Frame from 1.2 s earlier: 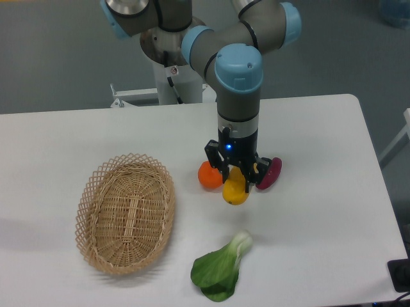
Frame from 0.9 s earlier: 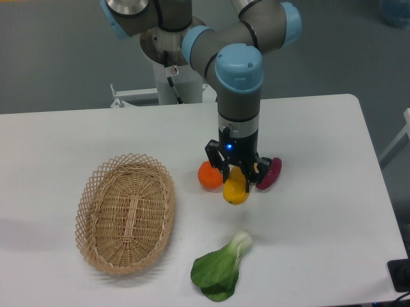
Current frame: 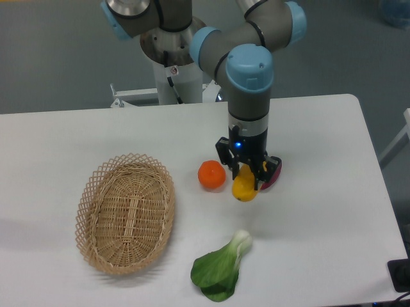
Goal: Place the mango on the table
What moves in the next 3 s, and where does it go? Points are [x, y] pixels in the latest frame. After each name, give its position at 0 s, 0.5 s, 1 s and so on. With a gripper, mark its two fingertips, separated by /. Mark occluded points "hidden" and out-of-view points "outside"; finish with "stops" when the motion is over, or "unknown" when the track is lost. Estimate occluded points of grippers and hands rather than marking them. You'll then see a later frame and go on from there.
yellow mango: [247, 182] [259, 172] [250, 157] [244, 151] stops
gripper: [254, 187]/[236, 180] [267, 178]/[252, 169] [249, 162]/[238, 151] [245, 161]/[233, 148] [256, 165]/[233, 143] [276, 166]/[247, 146] [287, 158]/[256, 137]

